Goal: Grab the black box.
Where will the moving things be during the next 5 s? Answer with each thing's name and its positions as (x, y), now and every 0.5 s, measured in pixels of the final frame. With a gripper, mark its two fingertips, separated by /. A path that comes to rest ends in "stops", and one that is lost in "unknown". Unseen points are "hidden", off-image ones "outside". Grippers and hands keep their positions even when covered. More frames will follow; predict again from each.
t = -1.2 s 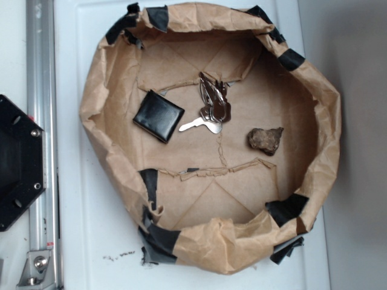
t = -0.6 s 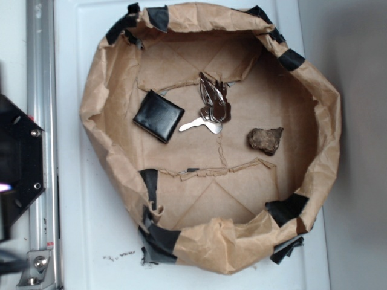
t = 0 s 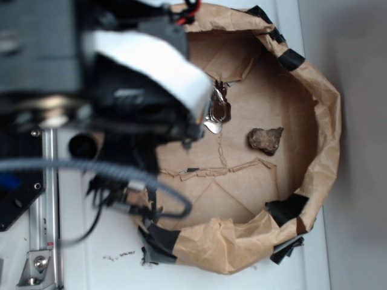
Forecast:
black robot gripper: (121, 115)/(184, 130) (150, 95)/(207, 110) (147, 89)/(202, 104) (144, 83)/(196, 97) (140, 77)/(190, 91) (140, 85)/(190, 100) (140, 94)/(190, 109) (133, 99)/(184, 113) (136, 108)/(187, 122) (138, 113)/(181, 126) (139, 108)/(176, 118)

